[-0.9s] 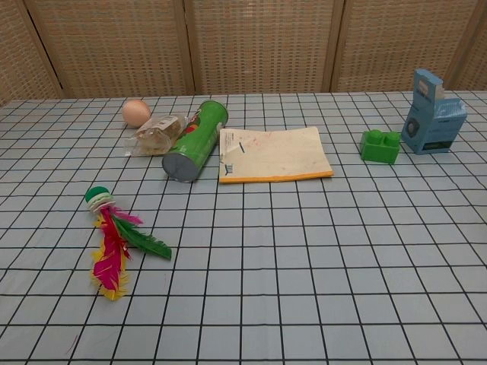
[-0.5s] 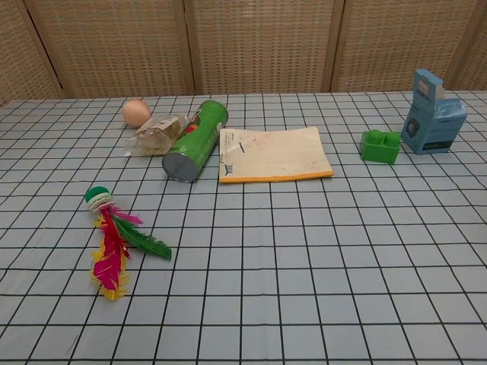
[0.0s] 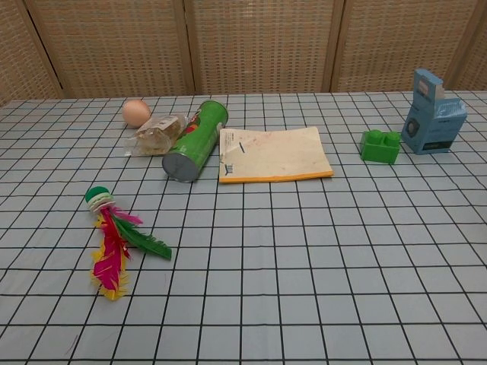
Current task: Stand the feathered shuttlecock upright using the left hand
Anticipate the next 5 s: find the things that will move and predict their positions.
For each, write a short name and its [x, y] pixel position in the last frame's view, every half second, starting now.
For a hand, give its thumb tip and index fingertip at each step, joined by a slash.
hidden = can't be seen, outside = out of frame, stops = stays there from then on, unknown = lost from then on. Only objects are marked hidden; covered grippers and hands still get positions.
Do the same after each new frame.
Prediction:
colorful feathered shuttlecock: [116, 240] [116, 240] [116, 240] [116, 240] [116, 240] [116, 240] [116, 240] [117, 238] [115, 233] [98, 205] [86, 174]
silver and black robot hand: outside outside [29, 214]/[61, 183] [72, 225]/[97, 201] [103, 233]/[120, 217] [111, 240]/[127, 224] [118, 243]/[131, 231] [121, 240]/[128, 233] [117, 233]/[123, 227] [91, 198]/[99, 192] [55, 158]/[77, 144]

